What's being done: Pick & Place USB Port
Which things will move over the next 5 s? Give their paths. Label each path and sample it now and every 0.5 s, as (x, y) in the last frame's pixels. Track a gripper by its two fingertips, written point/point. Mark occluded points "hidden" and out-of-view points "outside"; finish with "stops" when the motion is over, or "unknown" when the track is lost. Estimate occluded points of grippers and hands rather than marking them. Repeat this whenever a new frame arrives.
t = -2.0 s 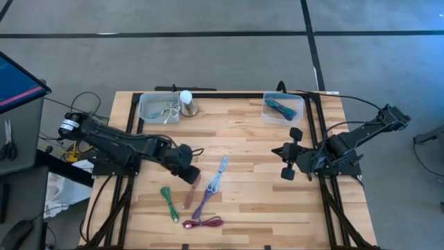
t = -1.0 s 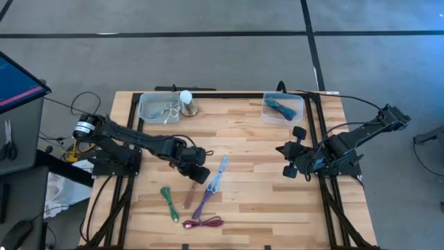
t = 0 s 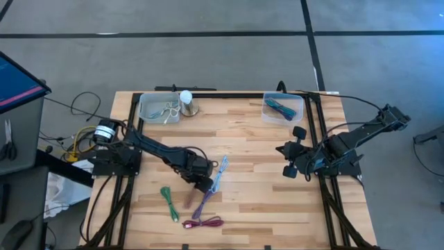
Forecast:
pink USB cable: (192, 191) (188, 174) (183, 156) (171, 133) hidden hidden hidden (157, 105) (158, 108) (160, 110) (161, 110)
robot's left gripper: (196, 181)/(202, 186) (201, 179)/(202, 180) (197, 158)/(197, 158) (180, 120)/(180, 120) (162, 108)/(162, 108) (165, 103)/(165, 103) (158, 99)/(158, 100) (158, 98)/(159, 99) (156, 97)/(162, 101) (162, 98)/(168, 102) (177, 98)/(180, 102)

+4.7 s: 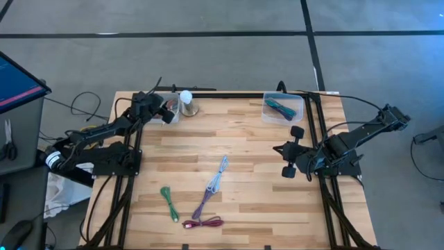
robot's left gripper: (163, 98)/(168, 101) (187, 105)/(189, 109) (205, 115)/(206, 117) (206, 114)/(206, 115) (203, 116)/(204, 117) (187, 138)/(188, 143) (182, 170)/(182, 173) (187, 179)/(187, 180) (195, 170)/(195, 170) (189, 168)/(189, 168) (166, 193)/(166, 193)
robot's right gripper: (274, 148)/(274, 148) (271, 144)/(271, 144) (270, 133)/(270, 133) (268, 140)/(268, 140) (268, 140)/(268, 140) (268, 141)/(268, 141) (268, 141)/(268, 141) (268, 141)/(268, 141) (271, 140)/(271, 140) (275, 138)/(275, 138) (276, 134)/(276, 134)

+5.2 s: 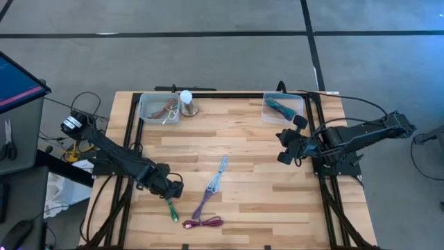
green USB cable: (169, 203) (169, 203) (169, 203) (169, 203) (168, 204) (163, 188) (155, 161) (147, 133) (146, 117) (149, 107) (150, 104)
robot's left gripper: (166, 193)/(166, 193) (164, 194)/(168, 194) (164, 188)/(168, 189) (166, 191)/(170, 191) (166, 191)/(169, 191) (174, 185)/(174, 185) (186, 159)/(186, 159) (162, 113)/(162, 113) (140, 100)/(141, 100) (149, 96)/(149, 96) (148, 94)/(150, 95)

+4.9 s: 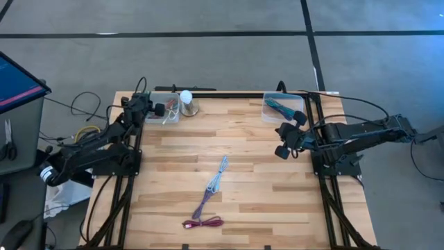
robot's left gripper: (149, 95)/(149, 95) (147, 93)/(152, 94) (184, 116)/(185, 117) (201, 148)/(201, 150) (213, 154)/(215, 157) (220, 157)/(222, 160) (226, 154)/(228, 156) (231, 164)/(231, 164) (218, 162)/(218, 162) (215, 164)/(217, 165) (221, 166)/(226, 170)
robot's right gripper: (276, 130)/(276, 130) (275, 130)/(275, 130) (275, 130)/(275, 130) (269, 137)/(269, 137) (269, 137)/(269, 137) (271, 138)/(271, 138) stops

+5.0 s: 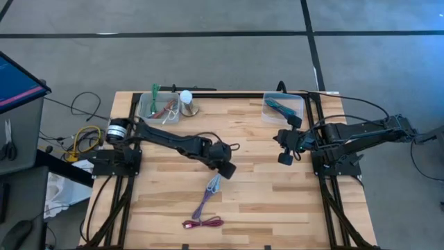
light blue USB cable: (218, 175) (218, 175) (218, 175) (216, 169) (213, 159) (210, 149) (189, 123) (169, 112) (162, 110) stops
robot's left gripper: (221, 166)/(226, 170) (219, 166)/(224, 170) (219, 167)/(224, 171) (219, 170)/(223, 173) (221, 171)/(222, 171) (220, 148)/(220, 148) (195, 115)/(195, 115) (170, 105)/(170, 105) (158, 97)/(159, 97) (158, 101)/(158, 101) (159, 95)/(164, 97)

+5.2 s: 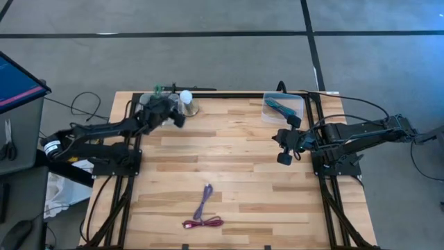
robot's left gripper: (177, 102)/(181, 105) (199, 152)/(200, 155) (205, 162)/(205, 166) (212, 164)/(213, 165) (212, 176)/(212, 176) (211, 202)/(211, 202) (196, 198)/(196, 198) (199, 191)/(202, 192) (201, 191)/(207, 193) (198, 194)/(203, 196) (204, 199)/(210, 201)

